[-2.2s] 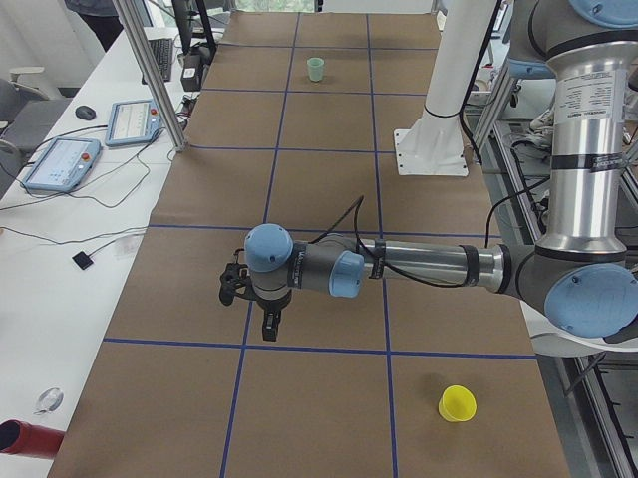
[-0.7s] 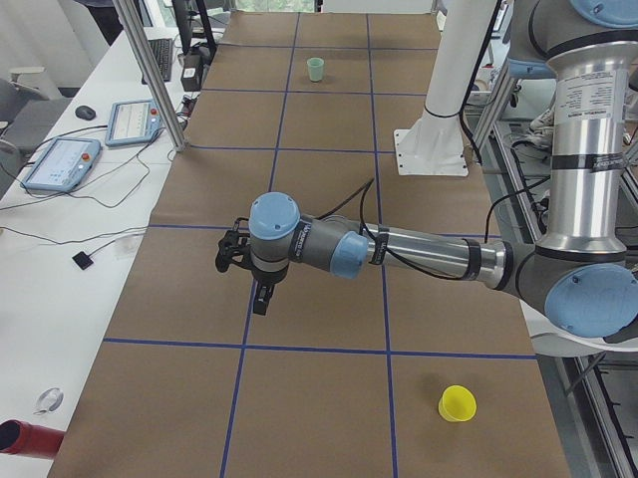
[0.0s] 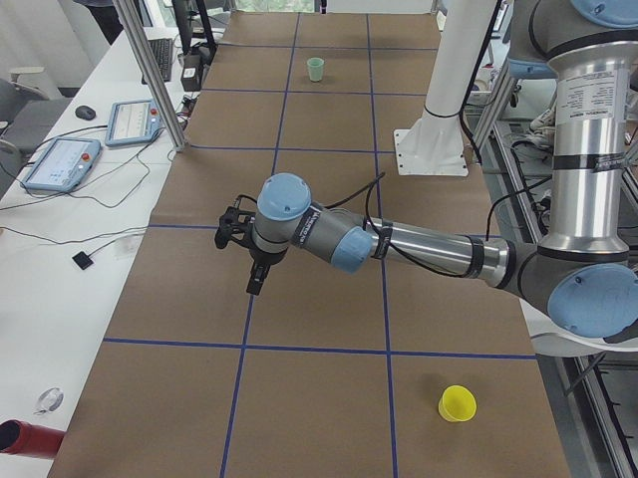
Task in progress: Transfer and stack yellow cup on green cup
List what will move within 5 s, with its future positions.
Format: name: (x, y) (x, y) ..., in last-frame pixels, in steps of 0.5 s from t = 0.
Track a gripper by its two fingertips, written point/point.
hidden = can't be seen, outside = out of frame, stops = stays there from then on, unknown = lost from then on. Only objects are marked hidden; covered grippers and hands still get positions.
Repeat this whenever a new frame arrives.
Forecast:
robot's left gripper: (254, 288)/(266, 255) (247, 271)/(254, 237) (253, 290)/(244, 258) (292, 357)/(264, 331) (344, 399)/(301, 392) (408, 401)/(364, 416) (435, 379)/(403, 404) (432, 371)/(407, 398) (433, 376)/(413, 405) (440, 372)/(423, 402) (449, 372)/(435, 405)

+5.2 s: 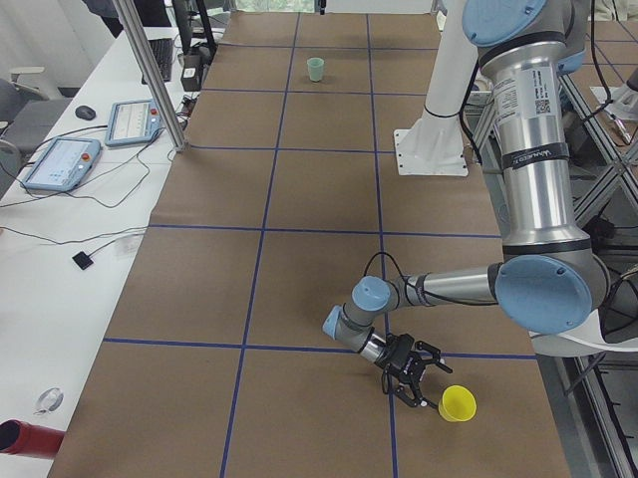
yellow cup: (457, 403) (457, 403) (457, 403) (457, 403) (457, 404) (459, 407) (461, 410) (475, 426) (475, 450) hidden hidden
robot's left gripper: (451, 374)/(438, 407) (457, 387)/(444, 420) (459, 387)/(449, 421) (463, 389)/(455, 424) (465, 391)/(458, 427) (468, 397)/(464, 426) (471, 401)/(466, 428) (487, 414)/(481, 442) (498, 443)/(486, 472) outside outside

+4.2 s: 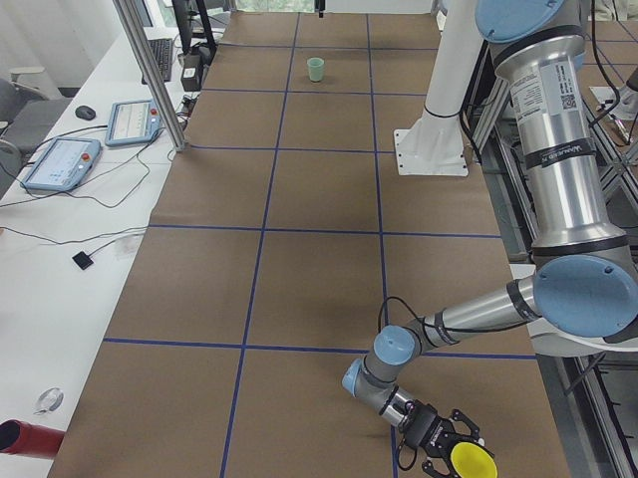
yellow cup: (473, 463) hidden hidden hidden (203, 389) (198, 301) (205, 186) (245, 131) (264, 117) (283, 104) (294, 96)
robot's left gripper: (494, 460)/outside outside outside outside (222, 461)/(209, 430) (181, 324)/(188, 296) (196, 196)/(214, 178) (243, 138)/(262, 127) (262, 122)/(281, 113) (284, 107)/(302, 99) (290, 100)/(307, 95)
robot's right gripper: (320, 19)/(317, 11) (319, 20)/(315, 12) (315, 21)/(311, 13) (315, 21)/(311, 13) (315, 21)/(312, 13) (316, 21)/(312, 13) (316, 21)/(313, 13) (316, 21)/(312, 13) (312, 19)/(307, 13) (307, 15)/(301, 9) (297, 15)/(293, 12)

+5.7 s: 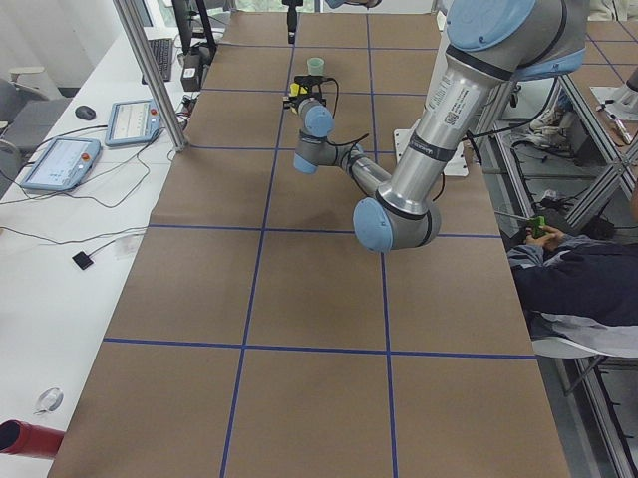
yellow cup: (298, 94) (299, 96) (300, 98) (301, 100) (301, 100) (301, 100) (301, 100) (300, 99) (299, 98) (293, 83) (286, 65)
robot's left gripper: (290, 97)/(308, 97) (292, 101)/(310, 100) (293, 103)/(311, 102) (294, 103)/(312, 103) (294, 103)/(312, 103) (294, 104)/(312, 103) (294, 104)/(312, 103) (295, 103)/(313, 102) (292, 105)/(316, 104) (292, 107)/(316, 106) (282, 112)/(306, 110)
robot's right gripper: (291, 47)/(290, 44) (301, 71)/(299, 66) (303, 80)/(301, 74) (303, 87)/(300, 80) (303, 97)/(299, 90) (301, 104)/(298, 99) (300, 104)/(300, 103) (300, 102)/(300, 102) (300, 100)/(299, 100) (293, 85)/(293, 85) (282, 58)/(282, 58)

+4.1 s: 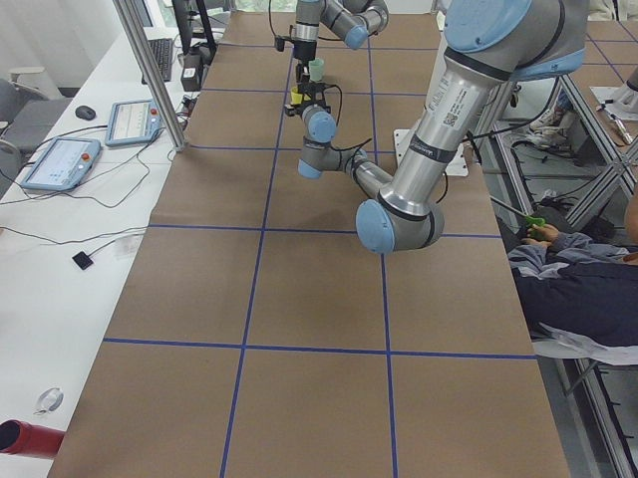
yellow cup: (299, 98) (292, 80) (285, 62) (283, 49) (295, 44) (303, 42) (310, 41) (313, 45) (315, 49) (317, 52) (316, 54)
robot's left gripper: (292, 105)/(316, 104) (292, 107)/(316, 106) (276, 117)/(300, 114) (230, 165)/(251, 158) (198, 238)/(220, 220) (195, 327)/(217, 298) (234, 376)/(251, 341) (246, 373)/(262, 337) (246, 370)/(262, 335) stops
robot's right gripper: (299, 99)/(299, 99) (292, 80)/(292, 80) (281, 55)/(281, 55) (283, 48)/(284, 47) (294, 43)/(294, 43) (304, 40)/(304, 40) (308, 40)/(307, 39) (311, 42)/(310, 41) (313, 47)/(313, 47) stops

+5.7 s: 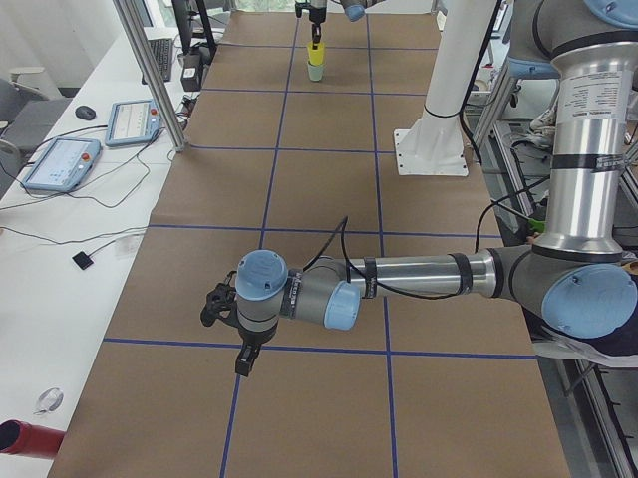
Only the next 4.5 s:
robot's left gripper: (248, 367)/(263, 332) (248, 367)/(263, 332) (252, 371)/(267, 335) (258, 377)/(272, 341) (277, 388)/(289, 351) (293, 373)/(300, 335) (298, 368)/(305, 330) stops
robot's right gripper: (314, 52)/(314, 52) (314, 54)/(313, 49) (314, 52)/(311, 44) (309, 19)/(306, 11) (320, 5)/outside (322, 6)/outside stops

